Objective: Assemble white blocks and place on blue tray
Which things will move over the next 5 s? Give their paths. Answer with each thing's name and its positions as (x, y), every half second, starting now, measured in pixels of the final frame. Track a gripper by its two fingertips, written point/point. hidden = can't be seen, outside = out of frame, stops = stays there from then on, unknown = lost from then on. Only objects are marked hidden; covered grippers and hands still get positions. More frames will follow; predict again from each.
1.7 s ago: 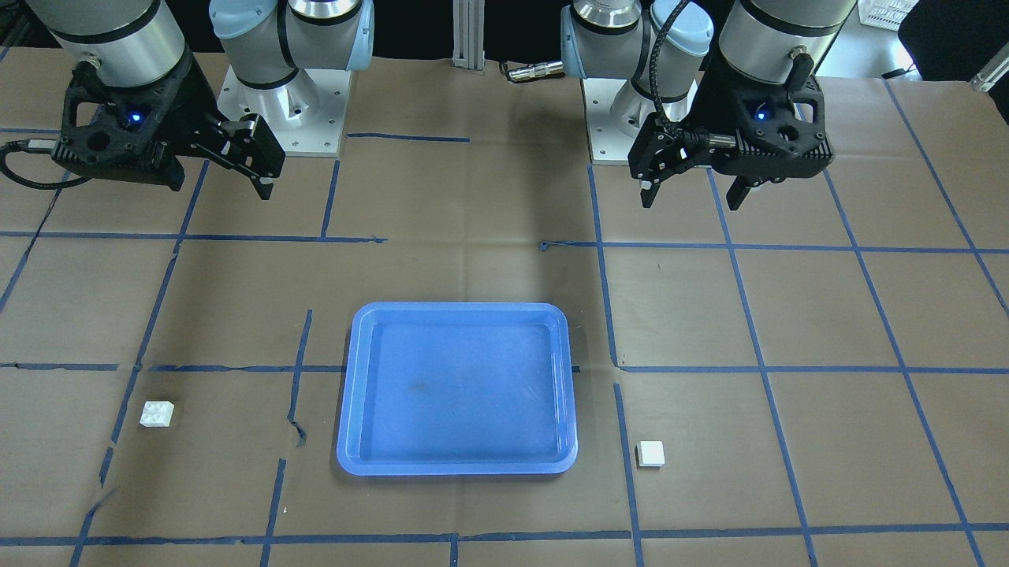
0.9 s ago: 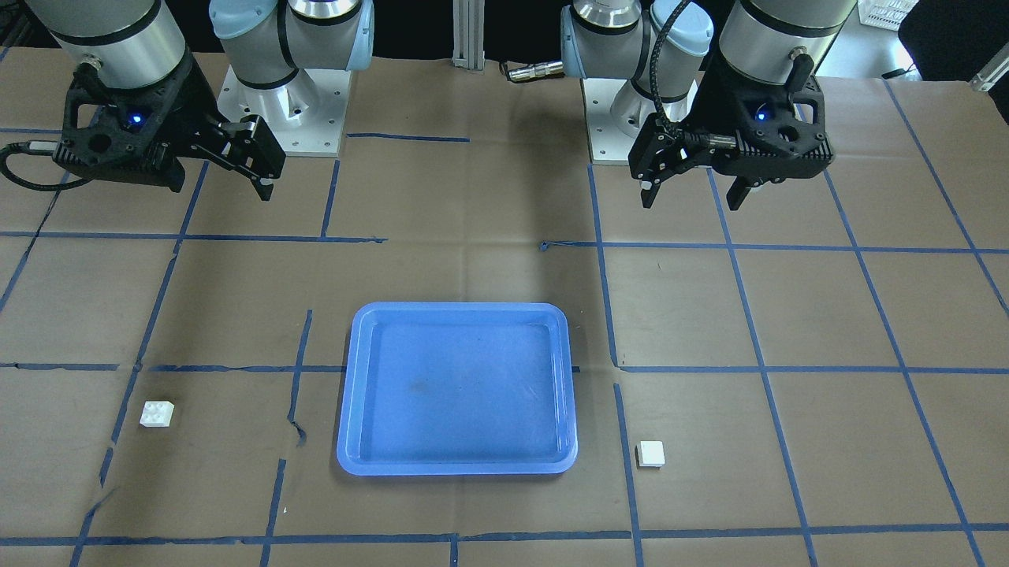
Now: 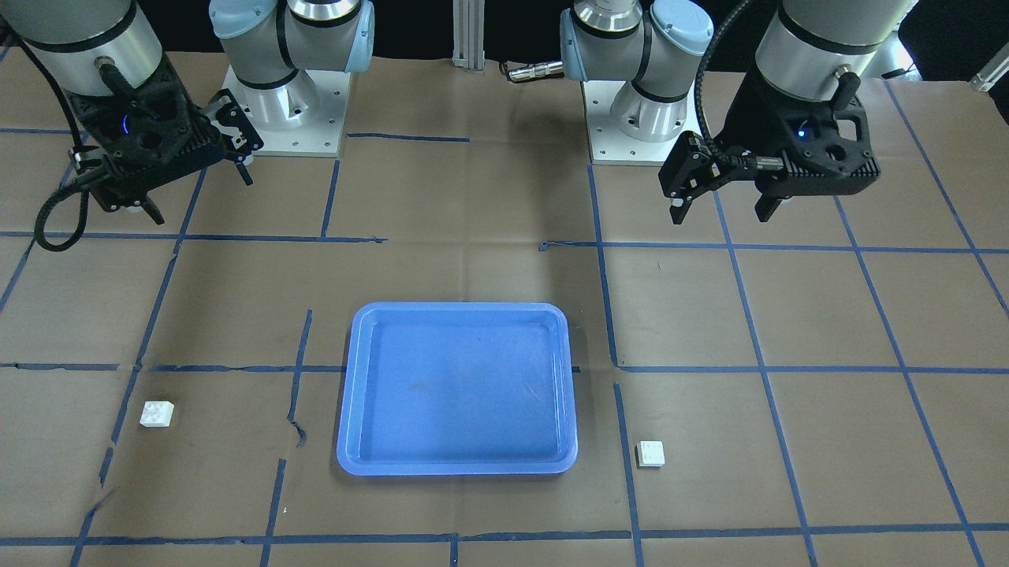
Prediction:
small white block: (650, 454) (650, 454) (650, 454) (650, 454) (650, 455) (650, 457) (645, 457) (597, 446) (545, 426) (484, 394) (475, 386)
robot's left gripper: (751, 218)/(673, 219) (727, 280)/(658, 282) (707, 345)/(643, 347) (688, 399)/(629, 399) (684, 438)/(626, 436) (676, 445)/(627, 444) (661, 452)/(639, 450) (647, 456)/(624, 446) (537, 423)/(521, 404) (492, 401)/(487, 381) (484, 396)/(481, 376)
robot's right gripper: (245, 182)/(164, 215) (160, 192)/(106, 255) (57, 232)/(26, 303) (61, 303)/(33, 373) (97, 356)/(74, 421) (133, 380)/(111, 441) (153, 384)/(132, 442) (162, 383)/(143, 438) (164, 388)/(149, 433) (162, 400)/(155, 423) (153, 399)/(145, 421)

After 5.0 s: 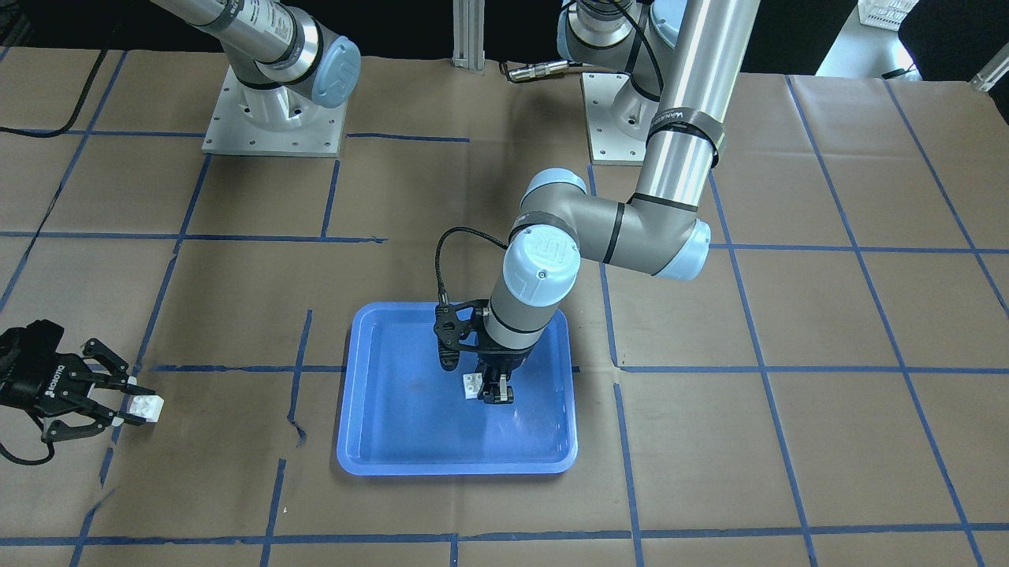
small white block: (145, 408) (170, 392) (194, 377) (219, 361) (289, 360) (376, 367) (415, 370) (440, 373) (450, 374) stops
robot's left gripper: (484, 396)/(481, 376) (482, 390)/(479, 370) (482, 393)/(479, 362) (506, 392)/(497, 335) (537, 353)/(520, 289) (592, 304)/(546, 246) (668, 260)/(593, 223) (698, 226)/(618, 210) (723, 222)/(644, 219) (726, 226)/(647, 225) (726, 228)/(647, 227)
robot's right gripper: (152, 397)/(143, 420) (172, 364)/(164, 387) (225, 342)/(221, 364) (227, 348)/(221, 371) (289, 348)/(285, 370) (382, 357)/(379, 379) (426, 369)/(422, 390) (445, 366)/(443, 386) (454, 363)/(453, 384) stops

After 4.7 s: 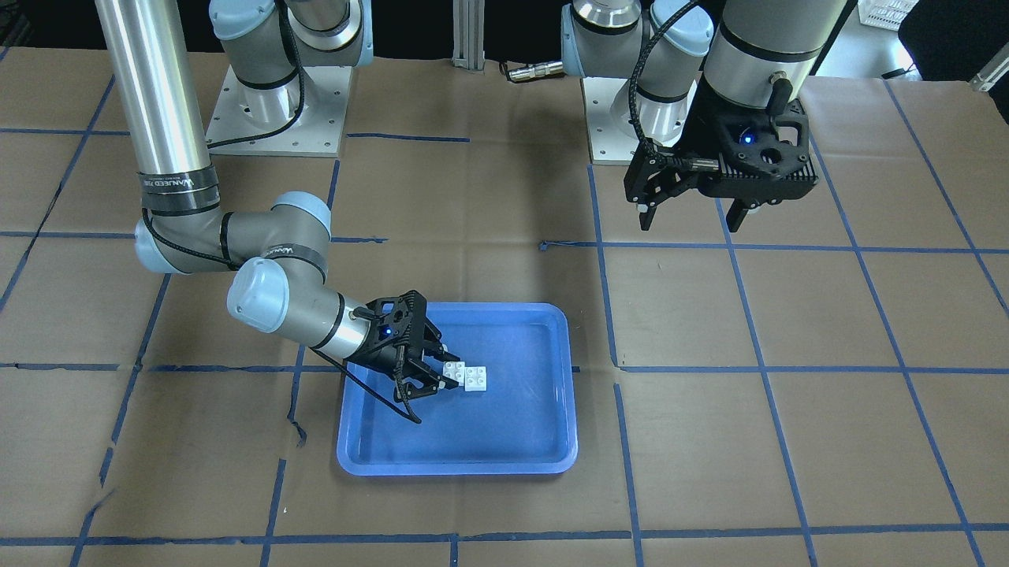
robot's right gripper: (456, 364)/(455, 384) (456, 366)/(455, 387) (457, 371)/(455, 392) (457, 370)/(455, 391) (457, 370)/(454, 390) (457, 366)/(453, 394) (456, 357)/(449, 404) (442, 355)/(425, 412) (386, 320)/(351, 371) (327, 281)/(263, 303) (296, 224)/(224, 220)

